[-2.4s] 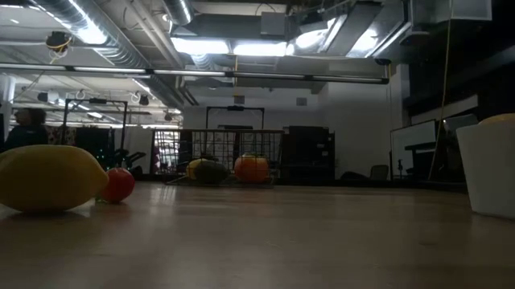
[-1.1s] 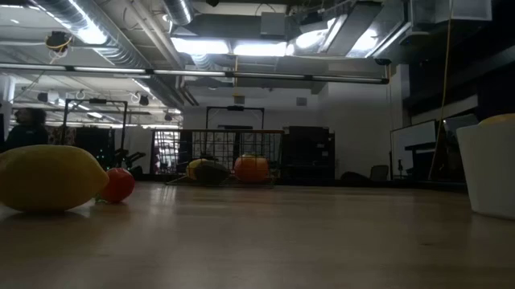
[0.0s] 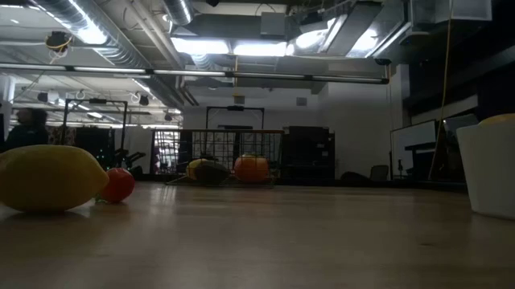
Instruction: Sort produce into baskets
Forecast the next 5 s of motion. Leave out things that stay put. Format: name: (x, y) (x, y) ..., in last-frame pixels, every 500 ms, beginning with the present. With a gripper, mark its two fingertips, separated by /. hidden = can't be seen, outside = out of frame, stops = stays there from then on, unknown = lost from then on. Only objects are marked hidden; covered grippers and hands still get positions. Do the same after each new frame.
small red fruit: (116, 185) (116, 185) (116, 185) (116, 185) (116, 185) (116, 185) (116, 185) (132, 165) (185, 121) (243, 88) (237, 117)
robot's left gripper: outside (218, 27)/(213, 3) (155, 80)/(147, 70) (146, 124)/(138, 119) (142, 157)/(134, 155) (126, 177)/(115, 175) (125, 201)/(112, 204) (123, 200)/(115, 202) (202, 128)/(201, 123) (255, 88)/(260, 86) (237, 131)/(243, 132)

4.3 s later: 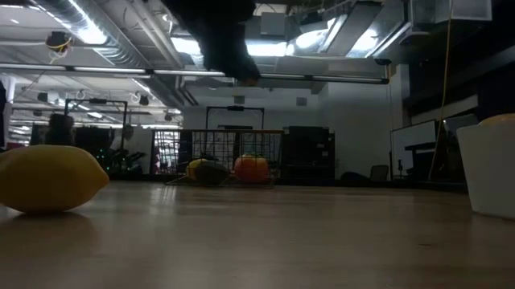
small red fruit: (245, 76) (240, 105) (234, 134) (228, 163) hidden hidden hidden hidden hidden hidden hidden
large yellow lemon: (47, 179) (47, 179) (47, 179) (47, 179) (47, 179) (47, 179) (47, 179) (47, 179) (47, 179) (40, 179) (30, 178)
robot's left gripper: (254, 85)/(258, 81) (242, 111)/(248, 110) (229, 148)/(235, 149) (223, 152)/(231, 155) (228, 152)/(237, 154) (236, 152)/(245, 153) (237, 105)/(246, 100) (182, 65)/(183, 44) (121, 42)/(112, 1) (71, 126)/(45, 96) (64, 157)/(37, 140)

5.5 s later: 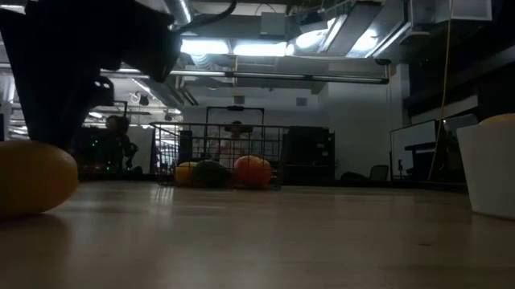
robot's left gripper: (56, 157)/(40, 143) outside/(14, 141) (29, 156)/(64, 151) (34, 157)/(70, 152) (35, 157)/(70, 152) (35, 157)/(69, 153) (37, 157)/(71, 153) (41, 158)/(75, 153) (40, 158)/(74, 153) (35, 157)/(66, 152) (22, 156)/(34, 144)
robot's right gripper: outside outside outside outside outside (481, 22)/(455, 46) (466, 73)/(444, 91) (439, 85)/(424, 97) (452, 87)/(429, 99) (445, 89)/(426, 100) (445, 89)/(425, 100)

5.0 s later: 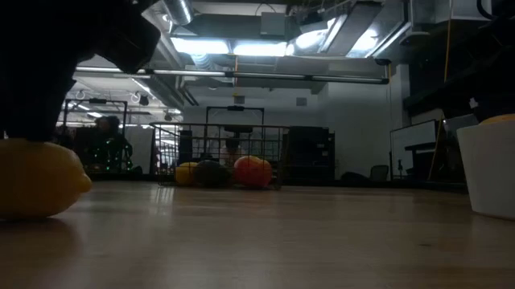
large yellow lemon: (27, 179) (28, 179) (30, 178) (113, 138) (215, 91) (228, 102) (220, 127) (215, 155) (212, 170) hidden hidden
robot's left gripper: (22, 156)/(34, 144) (31, 154)/(5, 123) (38, 189)/outside (85, 194)/(68, 194) (223, 108)/(228, 94) (242, 106)/(252, 101) (220, 134)/(231, 132) (216, 158)/(227, 158) (216, 159)/(227, 158) (229, 124)/(238, 120) (225, 45)/(226, 41)

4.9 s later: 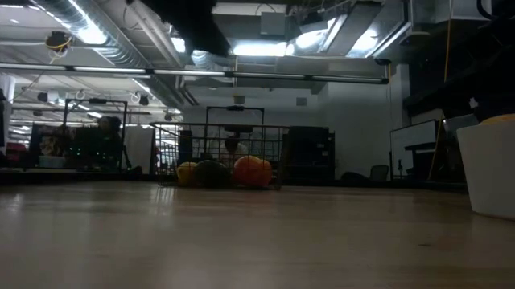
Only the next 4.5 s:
robot's left gripper: (228, 58)/(230, 52) (190, 20)/(190, 20) (151, 48)/(151, 48) (140, 62)/(140, 62) (140, 66)/(140, 66) (140, 75)/(140, 75) stops

